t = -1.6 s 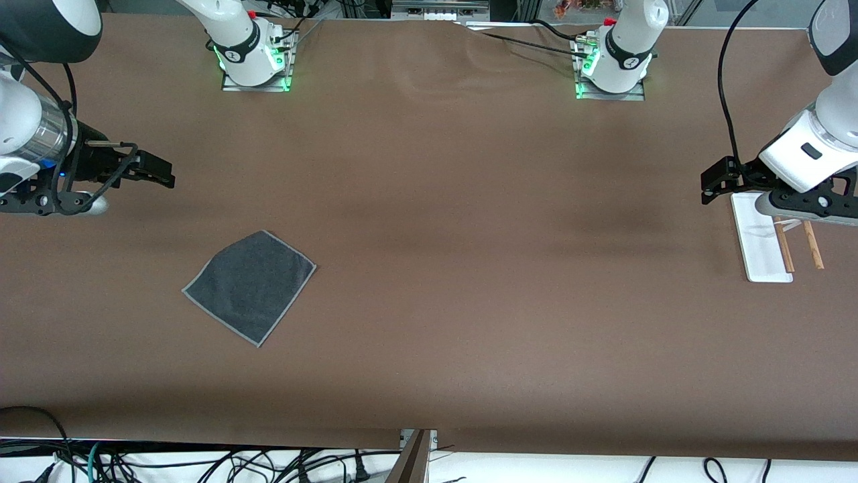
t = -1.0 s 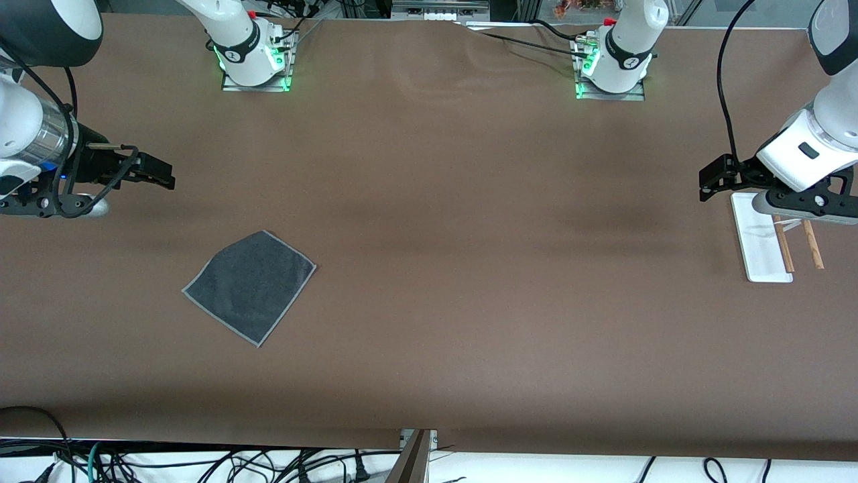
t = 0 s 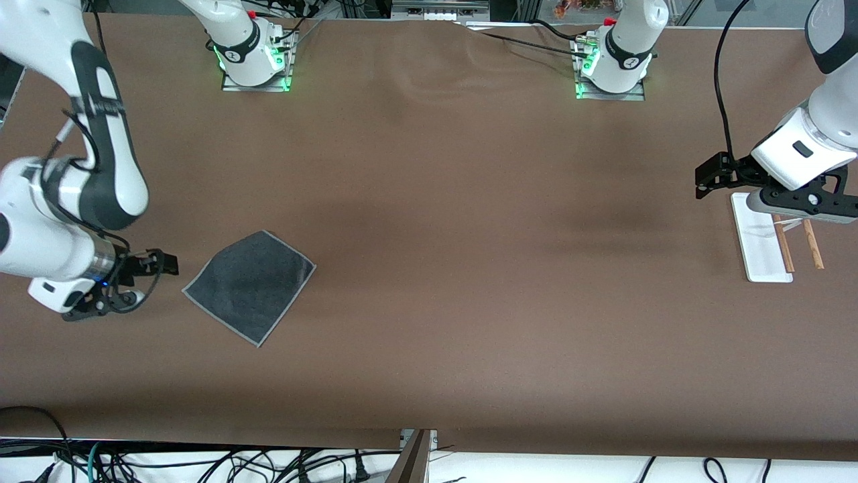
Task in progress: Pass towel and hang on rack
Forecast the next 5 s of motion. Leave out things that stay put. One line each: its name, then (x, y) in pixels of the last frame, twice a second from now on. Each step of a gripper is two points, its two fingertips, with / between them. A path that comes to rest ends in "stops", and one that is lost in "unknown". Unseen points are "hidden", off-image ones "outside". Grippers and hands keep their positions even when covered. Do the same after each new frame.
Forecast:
grey towel with pink underside: (251, 286) (251, 286) (250, 286) (247, 286) (252, 286) (262, 284) (275, 280) (322, 252) (373, 237) (425, 222) (469, 210)
robot's left gripper: (699, 194)/(753, 202) (698, 194)/(752, 202) (698, 195)/(752, 203) (698, 195)/(752, 203) (699, 195)/(752, 203) (700, 195)/(753, 203) (700, 195)/(753, 203) (678, 186)/(727, 196) (626, 175)/(664, 197) (575, 186)/(594, 220) (545, 210)/(553, 251)
robot's right gripper: (133, 281)/(174, 271) (164, 290)/(199, 281) (174, 287)/(204, 278) (189, 287)/(197, 285) (209, 288)/(210, 288) (232, 282)/(232, 282) (260, 258)/(260, 258) (313, 234)/(314, 234) (376, 204)/(377, 205) (433, 175)/(433, 177) (480, 165)/(480, 166)

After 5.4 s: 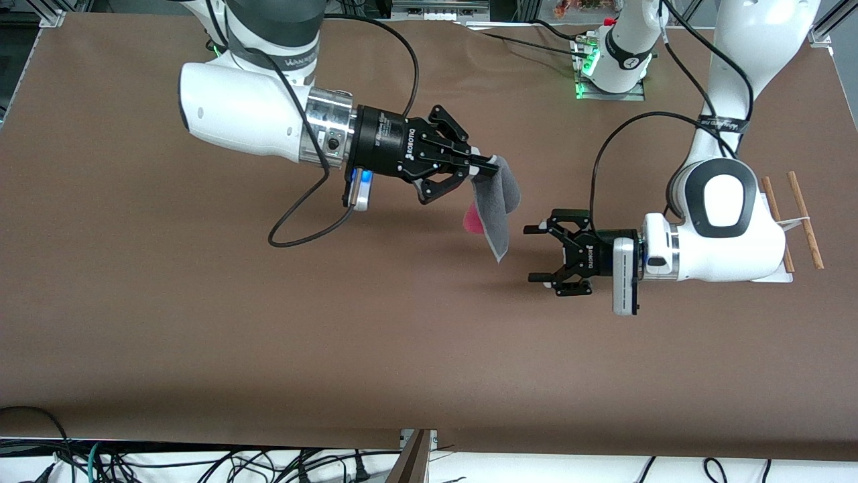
grey towel with pink underside: (493, 205) (494, 216) (493, 218) (485, 227) (478, 235) (515, 244) (581, 253) (648, 262) (714, 270) (763, 268) (778, 249)
robot's left gripper: (525, 231)/(529, 274) (493, 218)/(493, 265) (478, 228)/(477, 252) (477, 240)/(477, 242) (480, 241)/(480, 242) (510, 243)/(510, 244) (591, 253)/(591, 254) (675, 263)/(675, 264) (740, 264)/(740, 266) (804, 249)/(804, 250) (831, 214)/(831, 216)
robot's right gripper: (496, 168)/(496, 169) (511, 171)/(511, 172) (510, 174)/(510, 175) (506, 178)/(506, 183) (448, 220)/(440, 261) (365, 234)/(368, 281) (294, 236)/(318, 263) (174, 218)/(213, 225) (118, 193)/(164, 196) (112, 194)/(162, 196) (106, 194)/(158, 196)

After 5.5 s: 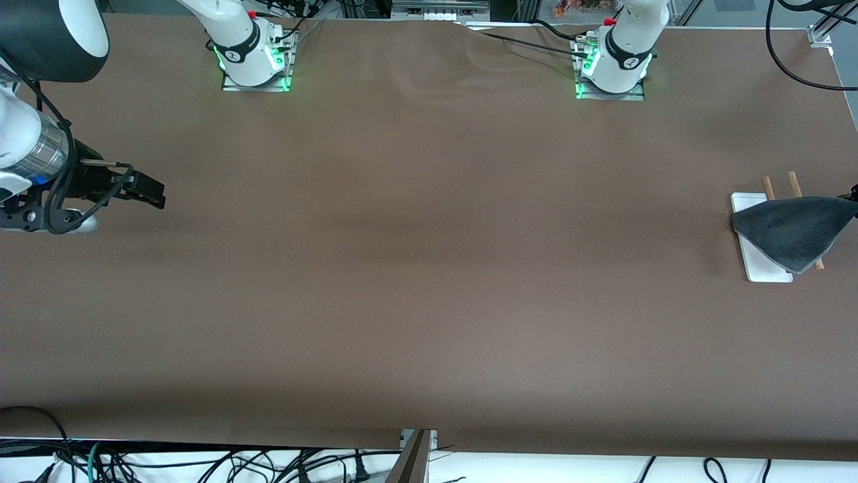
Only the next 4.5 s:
robot's left gripper: (838, 200)/(838, 201) (829, 198)/(830, 199) (825, 201)/(825, 202) (820, 202)/(821, 208) (832, 193)/(839, 224) outside outside (810, 202)/(855, 226) (727, 210)/(780, 213) (678, 187)/(727, 191)

